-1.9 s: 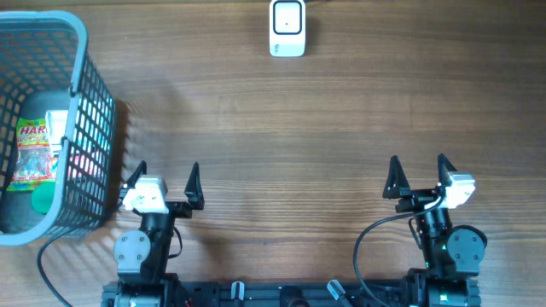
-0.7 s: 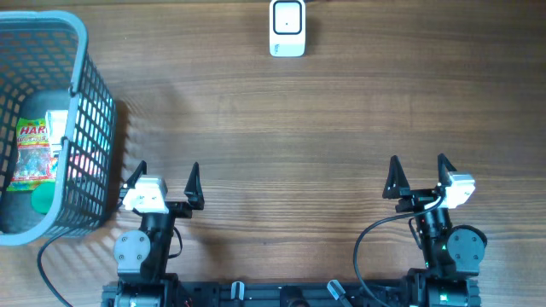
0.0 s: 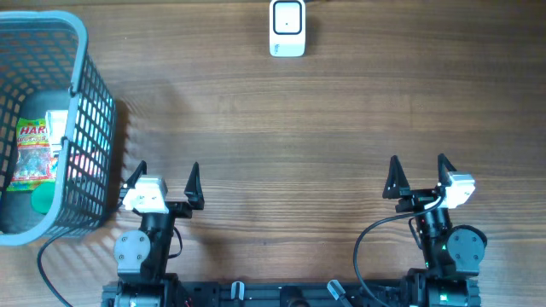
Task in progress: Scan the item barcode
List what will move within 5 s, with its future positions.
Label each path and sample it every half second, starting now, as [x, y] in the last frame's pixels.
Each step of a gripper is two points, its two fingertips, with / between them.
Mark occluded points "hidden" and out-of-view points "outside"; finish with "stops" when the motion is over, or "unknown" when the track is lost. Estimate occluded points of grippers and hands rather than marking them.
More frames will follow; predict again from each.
robot's left gripper: [148, 162]/[193, 164] [148, 162]/[193, 164] [148, 162]/[193, 164] [161, 159]/[205, 168] [146, 155]/[196, 166] [146, 123]/[198, 138] [151, 119]/[202, 137] [77, 78]/[137, 64] outside/[28, 73] [7, 186]/[12, 134] [36, 203]/[45, 158]

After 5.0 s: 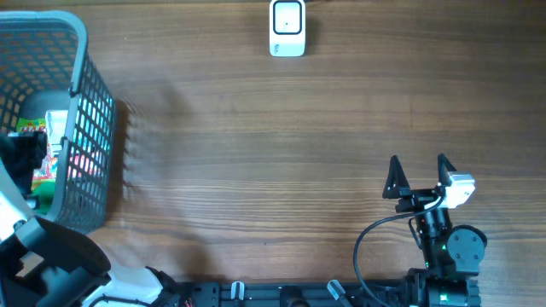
green-lidded jar: [46, 197] [46, 197] [46, 197] [46, 197] hidden hidden [17, 169] [18, 134] [105, 66] [219, 104] [301, 134]
white and blue packet: [61, 131] [61, 131] [61, 131] [61, 131] [61, 131] [61, 130] [59, 133] [55, 140] stops
Haribo candy bag: [34, 154] [34, 154] [34, 154] [34, 154] [34, 154] [35, 152] [35, 161] [36, 185] stops
robot's left gripper: [36, 203]/[45, 158] [37, 214]/[52, 171] [28, 218]/[41, 174] [40, 220]/[51, 177] [57, 221]/[67, 181] [63, 215]/[70, 191] [1, 179]/[7, 148] outside [122, 59]/[134, 32] [263, 97]/[290, 88] [293, 138]/[316, 133]

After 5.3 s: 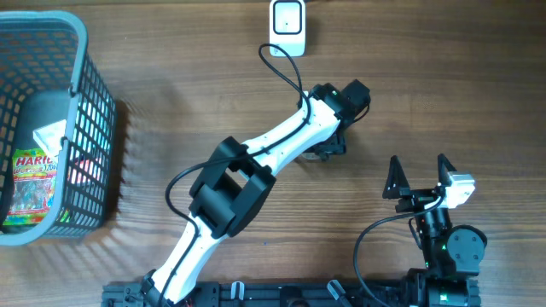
white and blue packet: [55, 140] [55, 140] [55, 140] [55, 140] [55, 140] [56, 140] [56, 139] [56, 139] [56, 139] [56, 136] [51, 121]
robot's left gripper: [290, 149]/[328, 148] [216, 61]/[271, 47] outside/[2, 94] [20, 147]/[44, 107] [27, 153]/[48, 117] [50, 149]/[63, 124] [51, 138]/[58, 124] outside/[19, 85] [35, 150]/[52, 116] [66, 133]/[68, 129] [49, 122]/[50, 119]

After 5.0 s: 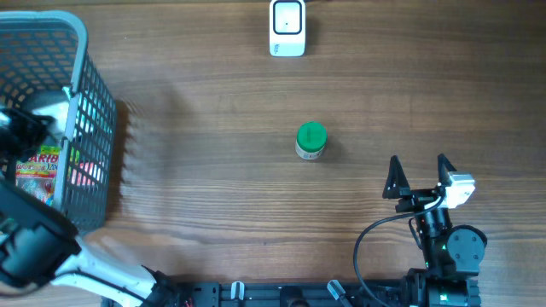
white and blue packet: [51, 121] [34, 87] [106, 84] [230, 114] [285, 150] [280, 155] stops
small pink packet: [82, 172] [82, 172] [82, 172] hidden [82, 172] [82, 172] [82, 172] [82, 172] [82, 172] hidden [28, 115]
robot's left gripper: [49, 122]/[50, 119] [3, 87]/[4, 84] [96, 74]/[97, 72] [224, 103]/[228, 102] [276, 145]/[280, 143] [251, 135]/[283, 118] [43, 84]/[75, 42] [37, 148]/[42, 101] [76, 191]/[84, 150] [88, 189]/[90, 172] [27, 140]/[27, 128]

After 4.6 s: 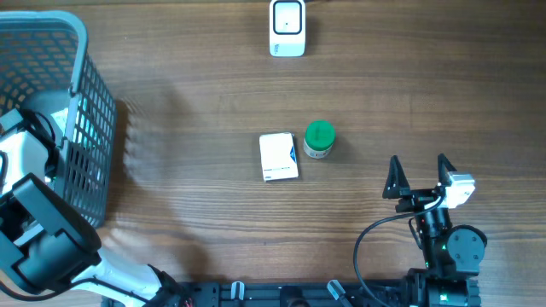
small pink packet: hidden [28, 115] [135, 120] [241, 133] [231, 158] [229, 162] stops
teal packet: [73, 125] [73, 125] [73, 125] [73, 125] [73, 125] [73, 125] [70, 121] [62, 113] [49, 104] [36, 96] [184, 34]
robot's left gripper: [89, 184]/[90, 177] [8, 126]/[8, 113] [189, 77]/[198, 68] [230, 124]/[241, 119] [222, 159]/[258, 143] [55, 87]/[88, 37] outside/[22, 84] [59, 133]/[93, 110] [78, 141]/[94, 132] [32, 95]/[40, 89] [188, 22]/[199, 19]

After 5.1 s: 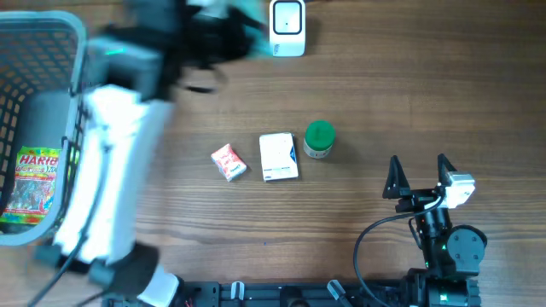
teal packet: [249, 26] [382, 115] [365, 140] stops
Haribo candy bag: [36, 185] [36, 185] [36, 185] [36, 185] [36, 185] [36, 185] [36, 185] [37, 179] [7, 124] [188, 122] [274, 169]
robot's left gripper: [252, 35]/[262, 34] [375, 119]/[386, 122] [367, 131]/[389, 137] [296, 90]/[331, 94] [36, 100]/[78, 57] [29, 193]/[14, 149] [53, 203]/[41, 166] [55, 194]/[55, 194] outside [175, 112]/[175, 112] [284, 193]/[284, 193]

